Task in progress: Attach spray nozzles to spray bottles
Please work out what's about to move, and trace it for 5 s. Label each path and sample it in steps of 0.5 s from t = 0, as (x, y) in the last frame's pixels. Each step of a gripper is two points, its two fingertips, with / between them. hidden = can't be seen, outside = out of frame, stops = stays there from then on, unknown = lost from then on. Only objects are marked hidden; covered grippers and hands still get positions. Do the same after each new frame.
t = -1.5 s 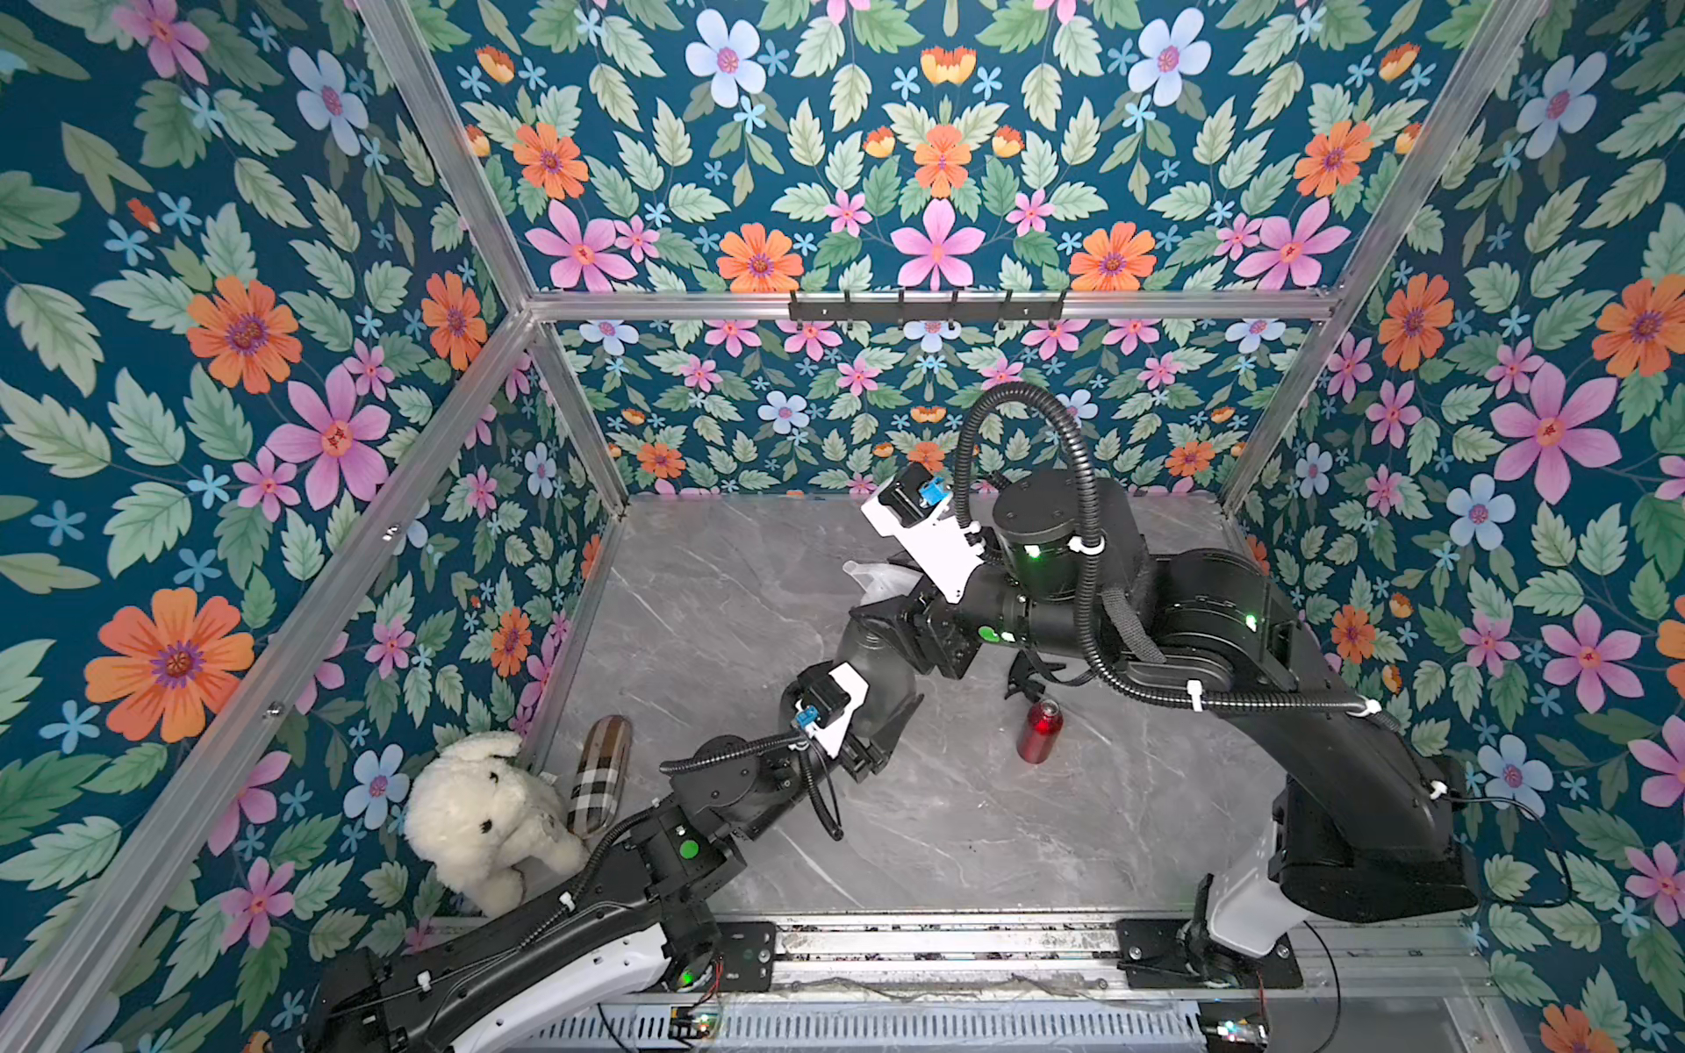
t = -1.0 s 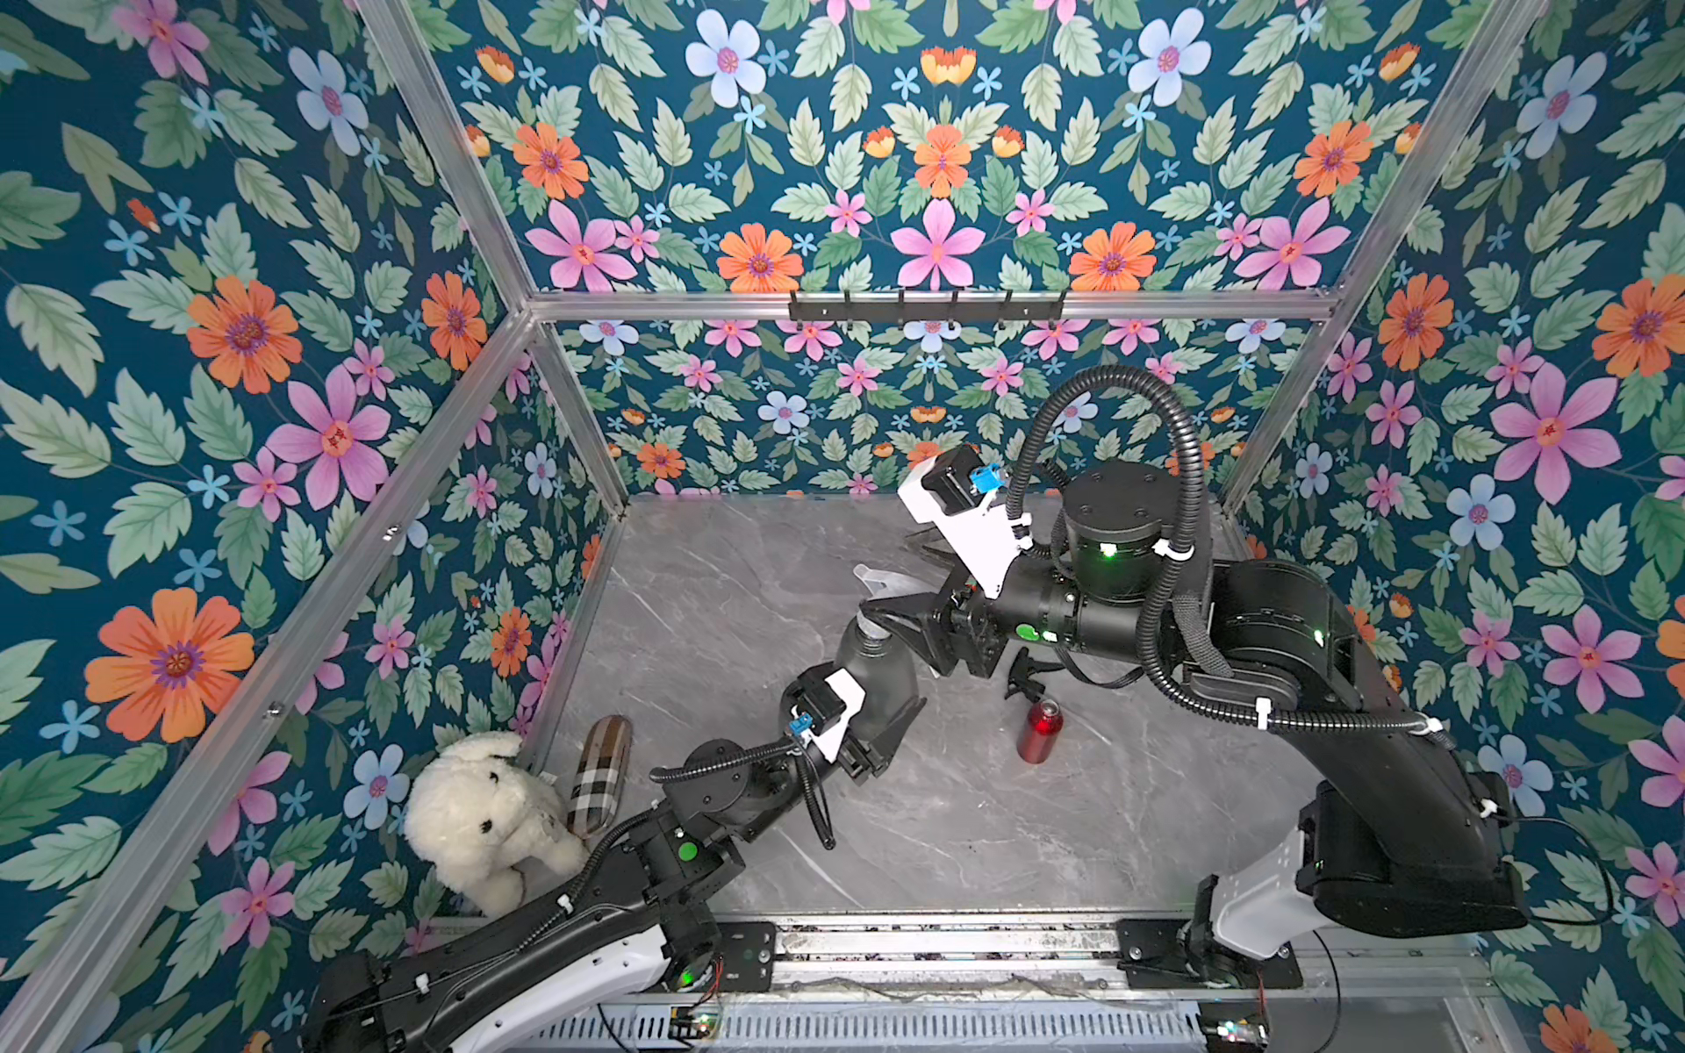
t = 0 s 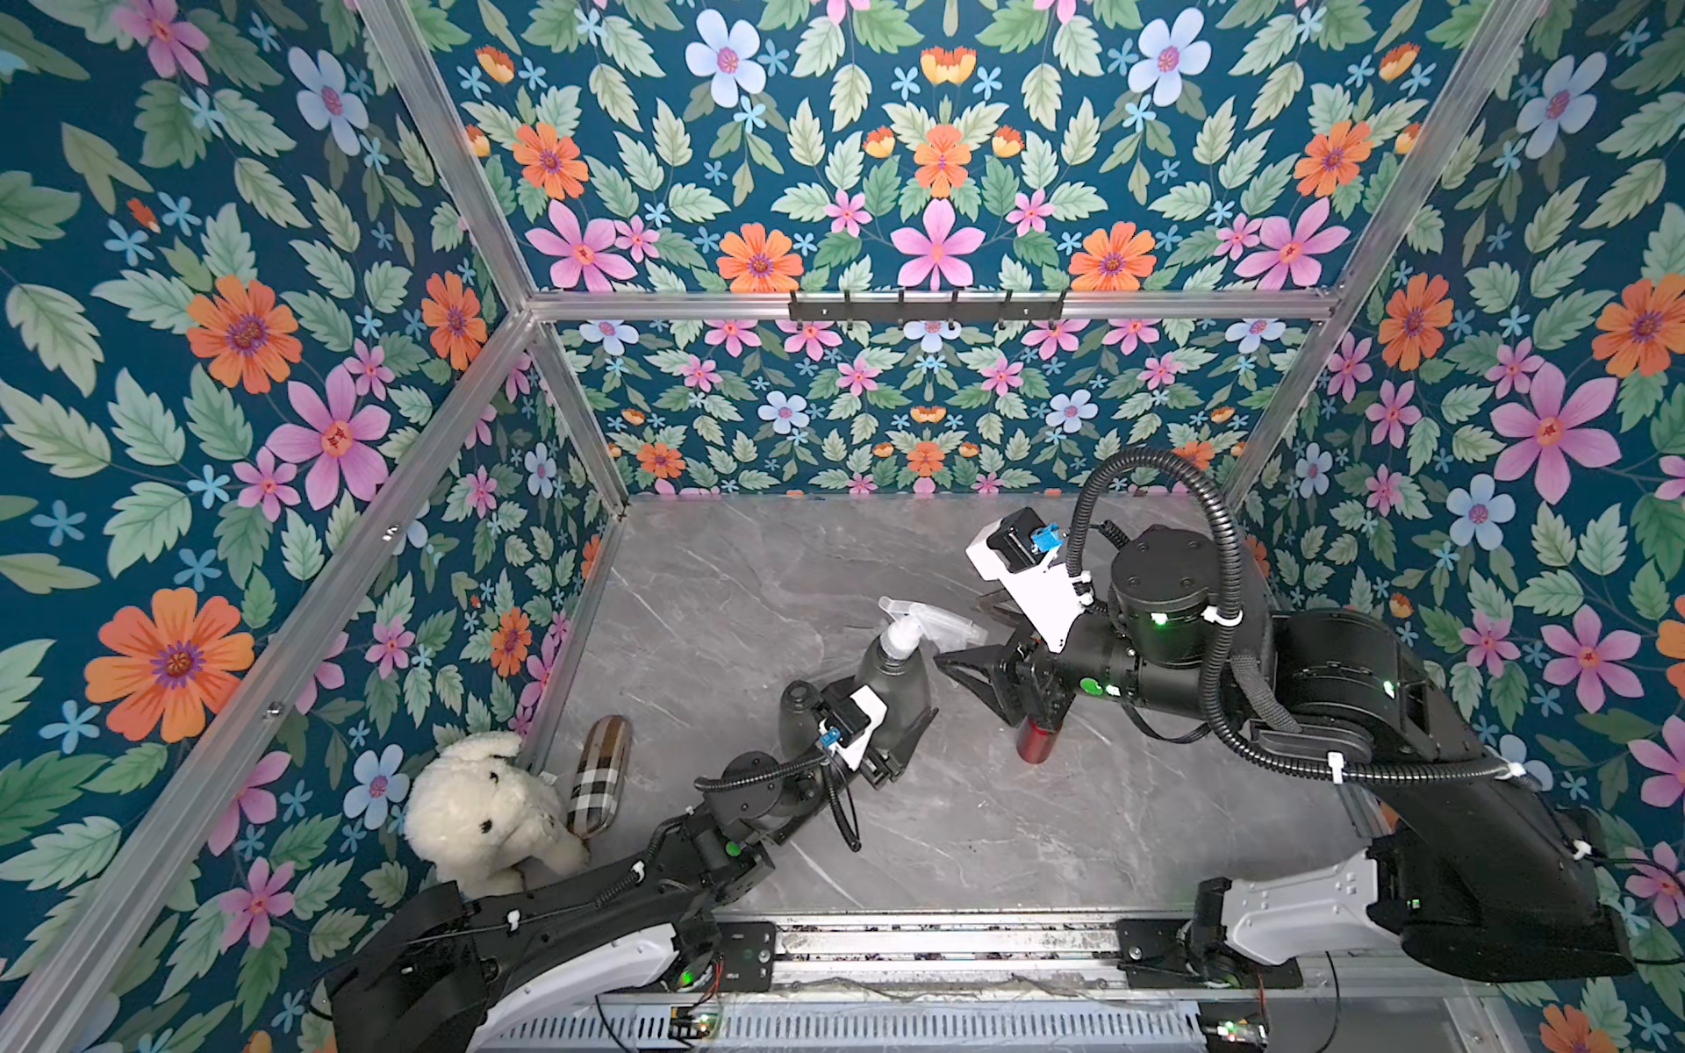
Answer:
translucent grey bottle: (893, 692) (891, 694) (889, 696) (888, 700) (890, 705) (892, 710) (888, 702) (889, 698) (886, 699) (883, 705) (893, 731)
white spray nozzle: (927, 629) (917, 631) (907, 633) (902, 638) (908, 646) (913, 654) (905, 647) (907, 641) (898, 641) (885, 649) (889, 671)
left gripper: (858, 677)/(937, 708) (856, 679)/(934, 709) (854, 681)/(931, 710) (854, 684)/(931, 713) (856, 689)/(934, 718) (858, 694)/(937, 723) (856, 687)/(935, 718) (858, 682)/(937, 716) (855, 682)/(934, 714) (851, 686)/(930, 718) (862, 706)/(941, 748)
right gripper: (935, 658)/(982, 600) (922, 648)/(964, 601) (910, 638)/(946, 602) (902, 629)/(935, 597) (899, 620)/(935, 583) (896, 612)/(935, 569) (950, 630)/(987, 587) (945, 649)/(971, 605) (924, 677)/(938, 626) (910, 690)/(933, 637) (921, 696)/(933, 634)

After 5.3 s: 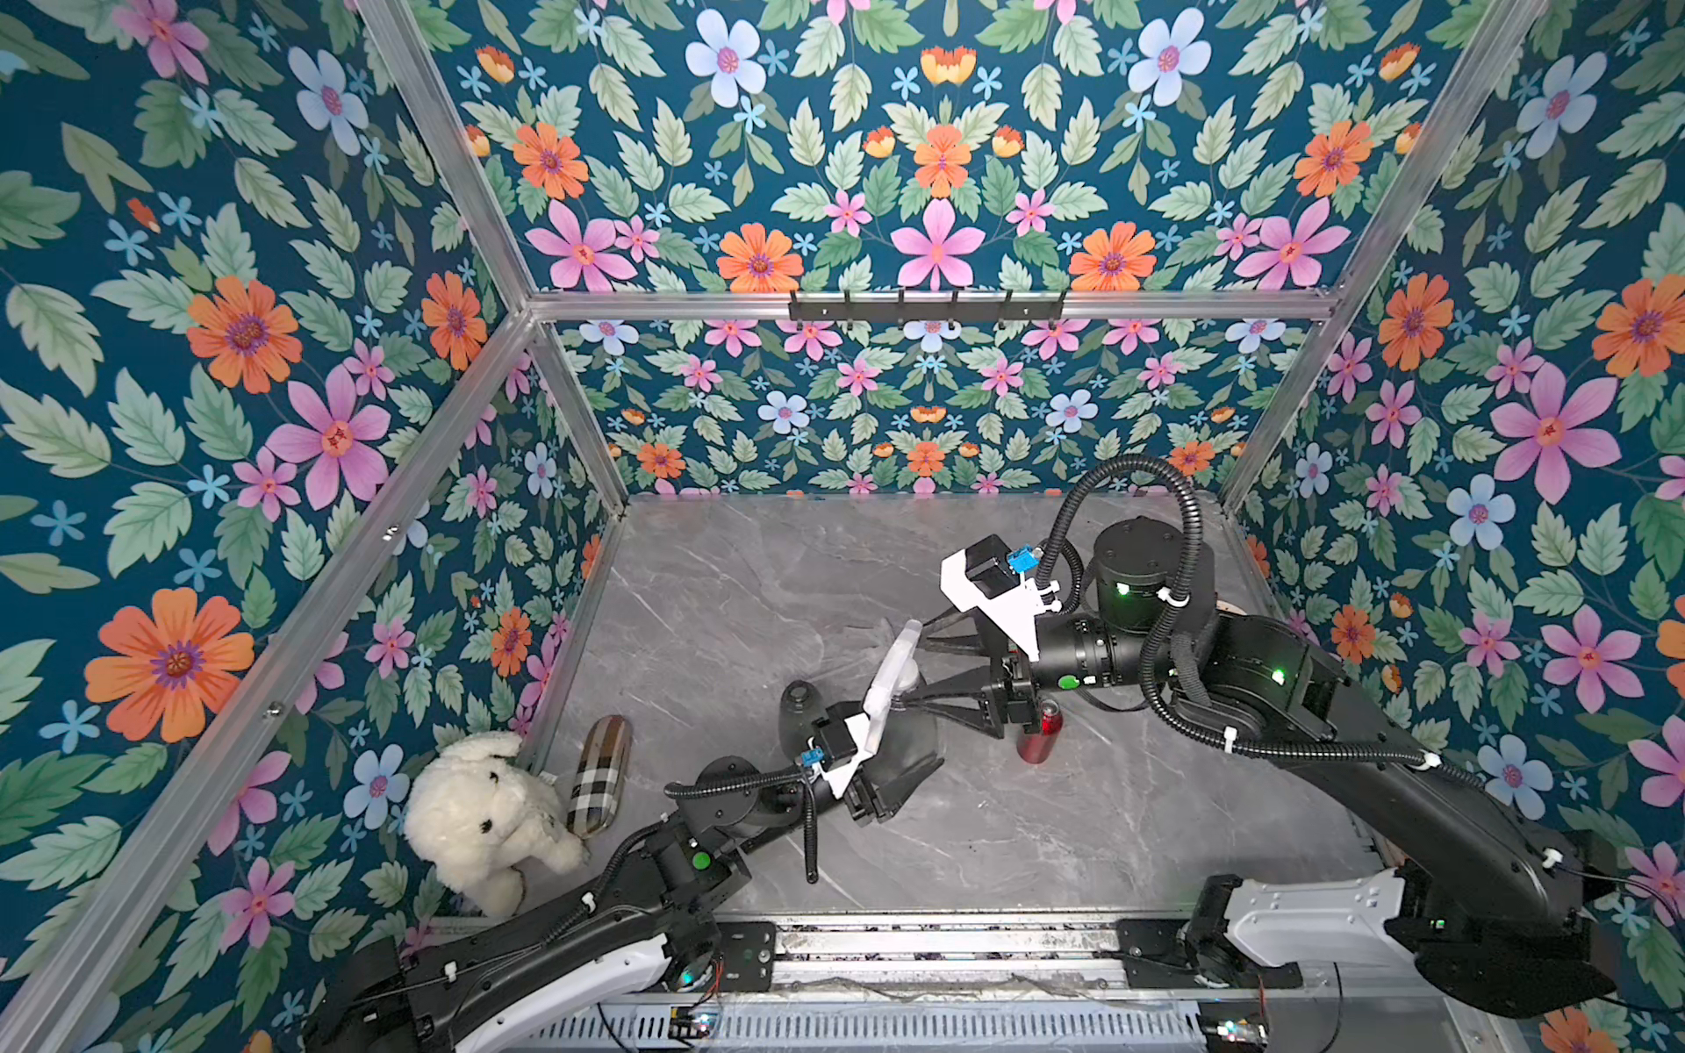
translucent grey bottle: (895, 742) (901, 754) (905, 762) (902, 753) (898, 727) (888, 693) (881, 670) (881, 668) (882, 672) (896, 686) (909, 700)
white spray nozzle: (893, 677) (898, 688) (900, 695) (888, 680) (878, 654) (866, 604) (867, 567) (875, 561) (872, 569) (887, 587) (908, 602)
left gripper: (866, 716)/(945, 758) (875, 725)/(950, 777) (881, 731)/(953, 792) (878, 726)/(951, 785) (872, 705)/(944, 757) (857, 678)/(934, 713) (846, 660)/(921, 684) (846, 658)/(921, 680) (848, 658)/(931, 680) (865, 667)/(945, 703) (880, 677)/(955, 722)
right gripper: (903, 698)/(914, 632) (899, 715)/(900, 651) (894, 726)/(891, 667) (886, 710)/(898, 668) (878, 686)/(894, 648) (862, 638)/(887, 613) (854, 598)/(890, 592) (854, 599)/(897, 594) (903, 621)/(946, 591) (942, 642)/(959, 596) (933, 654)/(935, 605)

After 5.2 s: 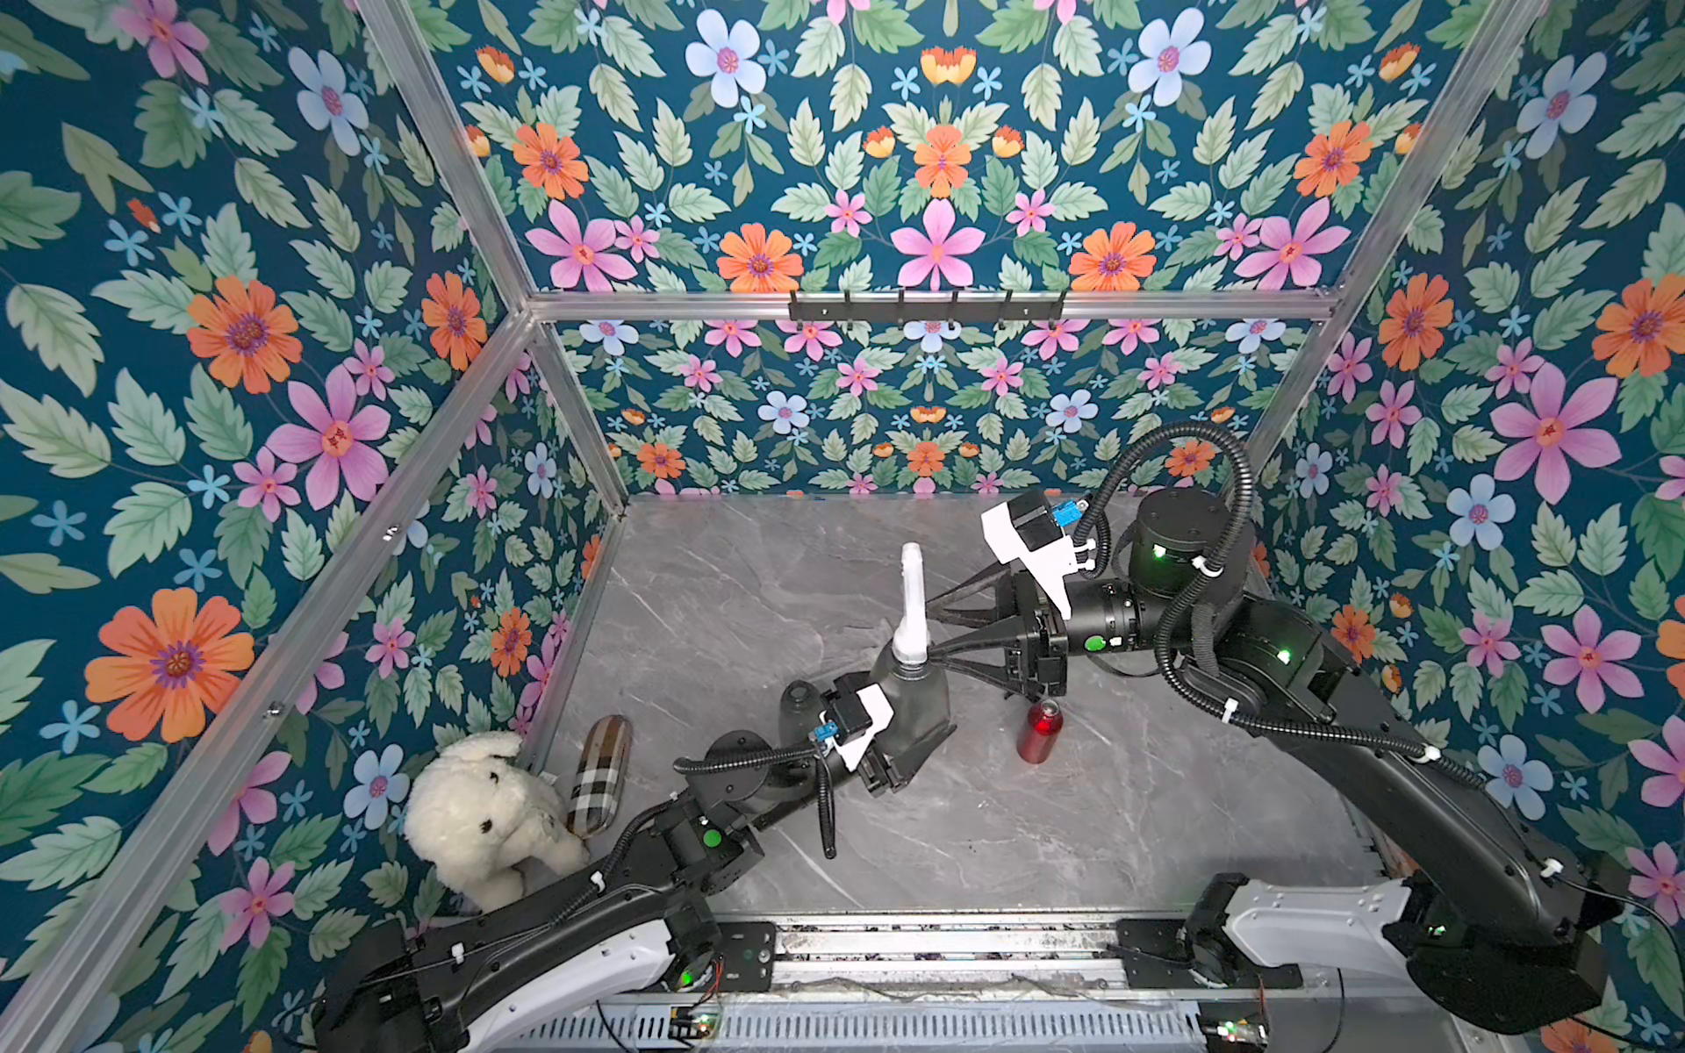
translucent grey bottle: (911, 703) (914, 706) (904, 690) (885, 656) (887, 664) (891, 670) (908, 698) (914, 695) (919, 700) (919, 700) (900, 674)
white spray nozzle: (911, 605) (916, 608) (901, 587) (883, 551) (895, 561) (897, 571) (932, 608) (940, 634) (937, 642) (924, 638) (877, 595)
left gripper: (882, 679)/(956, 724) (885, 682)/(961, 729) (874, 671)/(950, 710) (851, 645)/(924, 669) (853, 650)/(930, 676) (857, 652)/(941, 677) (879, 674)/(958, 719) (885, 674)/(958, 719) (890, 677)/(964, 727) (890, 677)/(961, 724) (869, 658)/(940, 692)
right gripper: (927, 653)/(927, 603) (898, 671)/(911, 627) (884, 644)/(904, 616) (855, 591)/(896, 580) (857, 607)/(913, 591) (944, 657)/(985, 603) (966, 558)/(995, 524) (958, 645)/(964, 590) (935, 661)/(940, 603) (921, 652)/(931, 616) (879, 611)/(908, 584)

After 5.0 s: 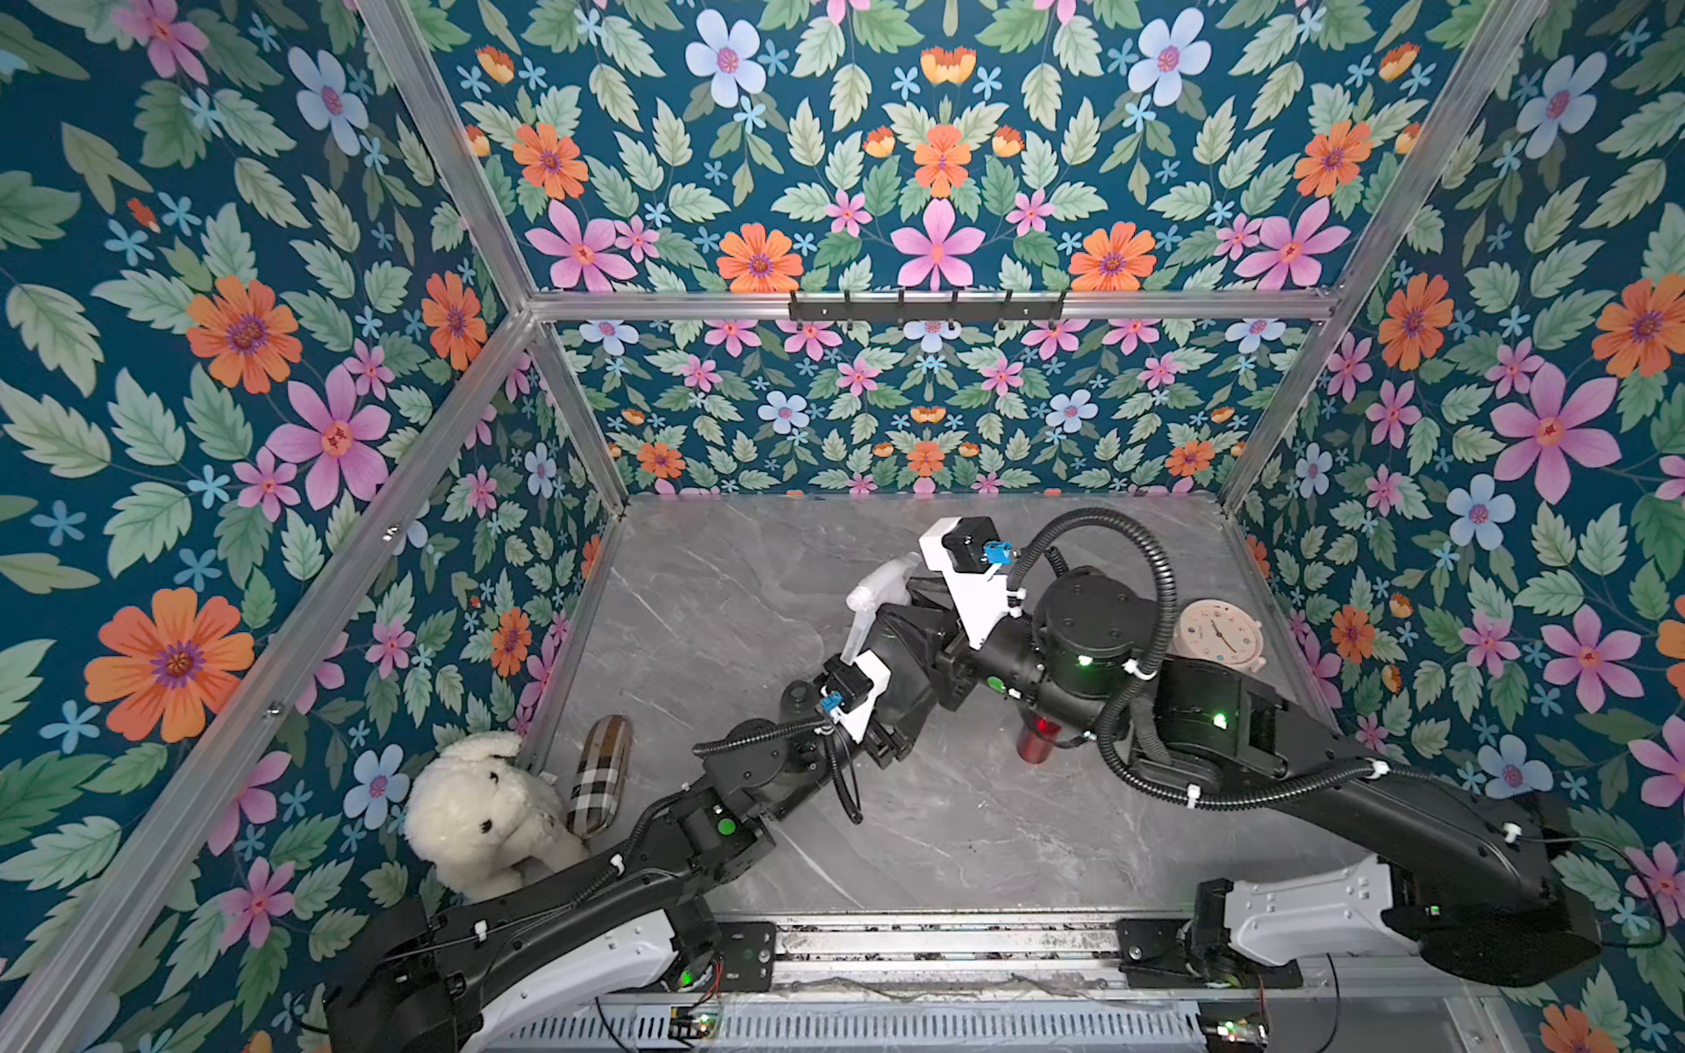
translucent grey bottle: (900, 674) (900, 677) (908, 698) (921, 713) (916, 689) (907, 654) (908, 664) (925, 694) (923, 690) (915, 664) (912, 672)
white spray nozzle: (877, 595) (887, 595) (893, 624) (912, 639) (891, 604) (887, 555) (894, 568) (916, 597) (905, 601) (896, 562) (900, 571)
left gripper: (869, 658)/(940, 692) (869, 658)/(943, 692) (879, 674)/(958, 716) (895, 687)/(969, 740) (885, 667)/(961, 709) (874, 642)/(948, 667) (876, 650)/(954, 683) (898, 670)/(970, 723) (895, 665)/(970, 715) (882, 647)/(960, 679) (880, 652)/(956, 693)
right gripper: (879, 611)/(908, 584) (882, 613)/(924, 584) (948, 624)/(974, 571) (924, 657)/(941, 611) (891, 630)/(916, 591) (872, 590)/(917, 574) (924, 603)/(963, 565) (925, 640)/(949, 591) (892, 629)/(924, 589) (861, 599)/(921, 577) (915, 638)/(950, 585)

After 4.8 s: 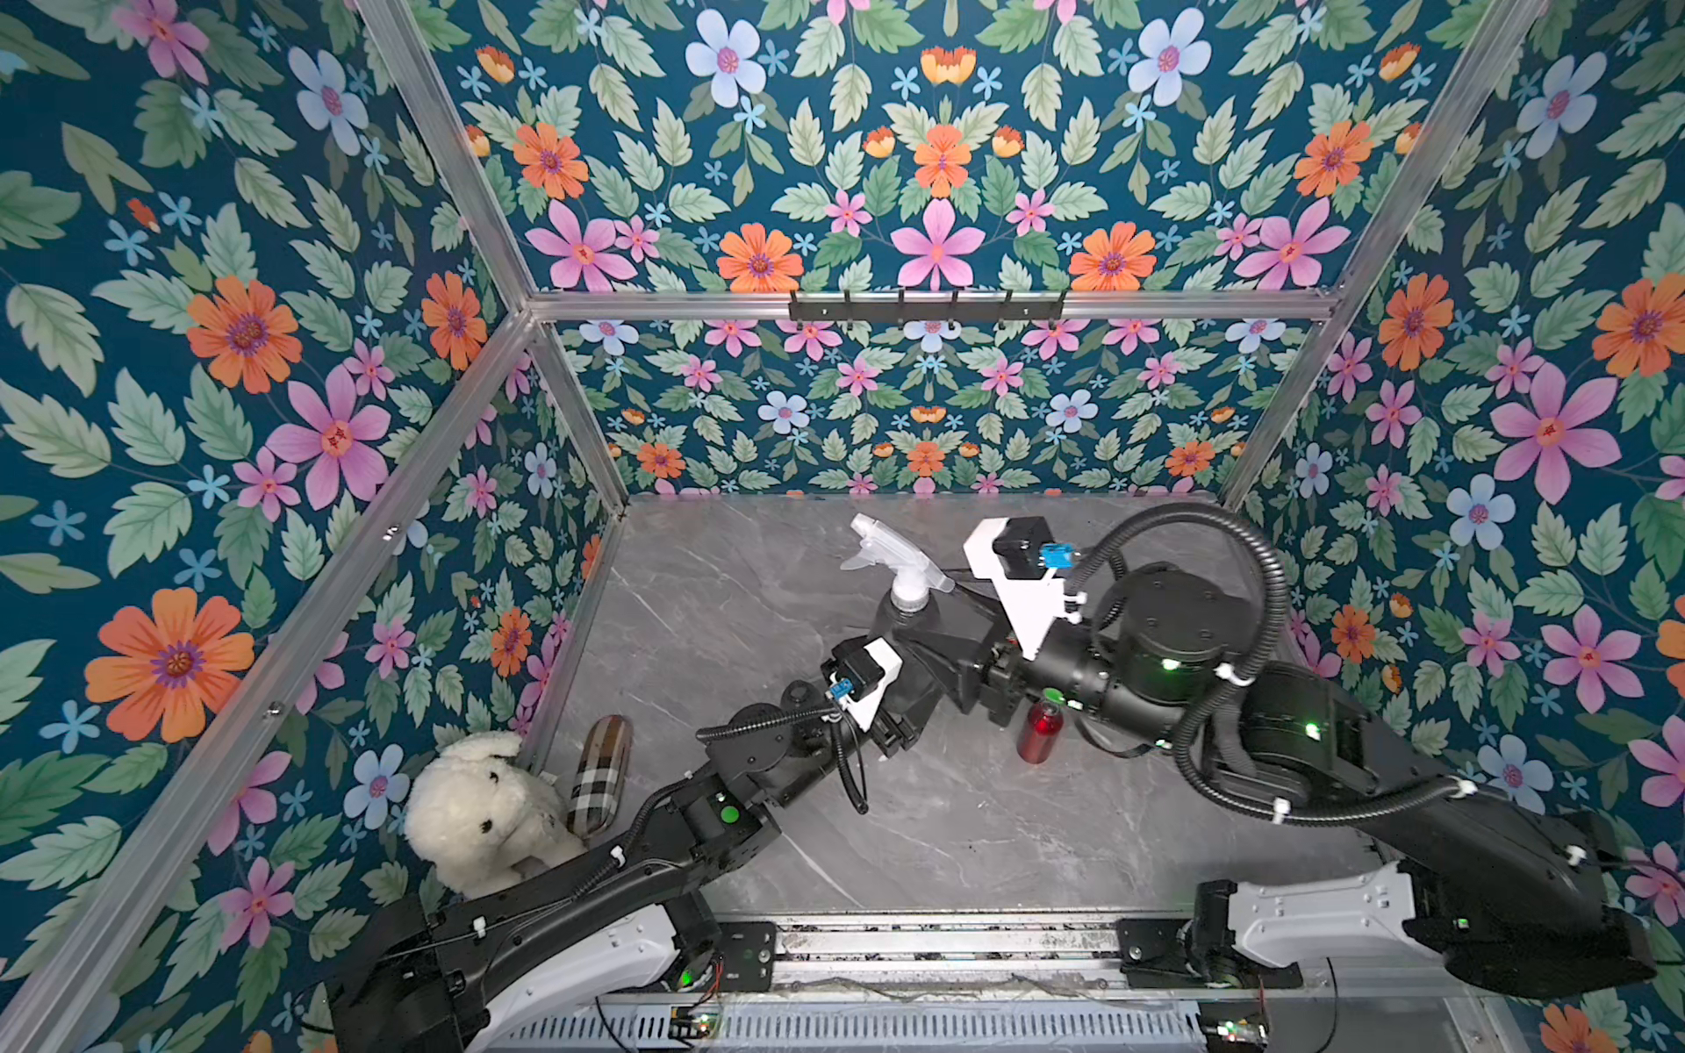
translucent grey bottle: (908, 661) (917, 688) (924, 700) (924, 696) (893, 640) (899, 642) (909, 657) (924, 675) (919, 671) (932, 624) (933, 582)
white spray nozzle: (895, 558) (908, 589) (918, 599) (917, 588) (869, 521) (891, 526) (908, 552) (930, 573) (922, 561) (938, 529) (932, 513)
left gripper: (874, 645)/(953, 677) (889, 664)/(961, 718) (898, 672)/(967, 737) (897, 668)/(967, 730) (861, 624)/(937, 655) (865, 626)/(944, 655) (879, 639)/(958, 681) (897, 653)/(969, 708) (890, 648)/(966, 700) (890, 625)/(957, 685) (846, 616)/(914, 670)
right gripper: (893, 632)/(948, 579) (949, 646)/(954, 594) (945, 653)/(946, 603) (914, 642)/(926, 598) (858, 566)/(890, 548) (865, 588)/(912, 563) (927, 601)/(952, 562) (919, 630)/(938, 588) (903, 621)/(927, 579) (914, 576)/(944, 553) (911, 552)/(943, 541)

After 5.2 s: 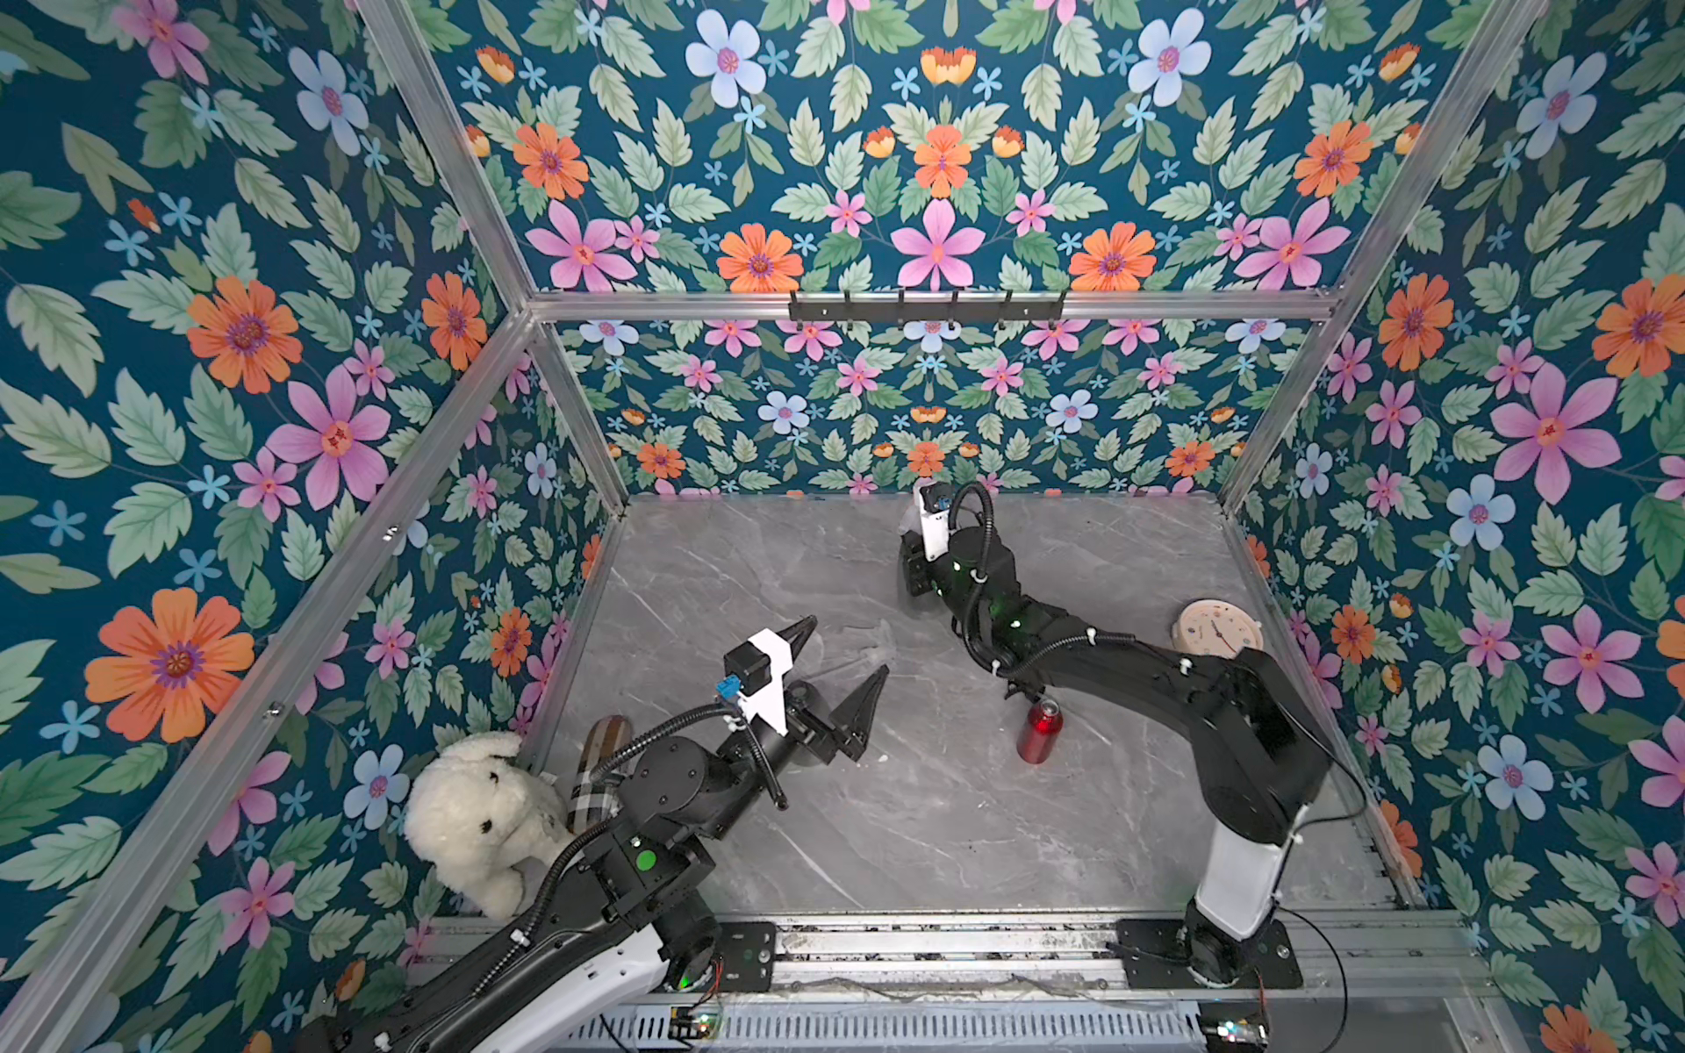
translucent grey bottle: (929, 566) (951, 563) (964, 559) (977, 555) (981, 555) (979, 555) (977, 560) (977, 579) (977, 603) stops
white spray nozzle: (924, 511) (943, 534) (938, 544) (932, 553) (928, 560) (927, 561) (925, 565) (925, 588) (927, 616) stops
left gripper: (816, 616)/(887, 663) (798, 619)/(871, 655) (797, 618)/(871, 653) (796, 617)/(871, 651) (797, 614)/(873, 647) (794, 615)/(874, 643) (790, 616)/(872, 640) stops
right gripper: (906, 548)/(937, 540) (929, 563)/(956, 555) (938, 562)/(959, 549) (946, 561)/(962, 543) (951, 555)/(960, 534) (917, 565)/(942, 553) (913, 571)/(942, 560) (916, 591)/(944, 579) (919, 616)/(945, 603) (919, 598)/(949, 591) (919, 579)/(953, 579)

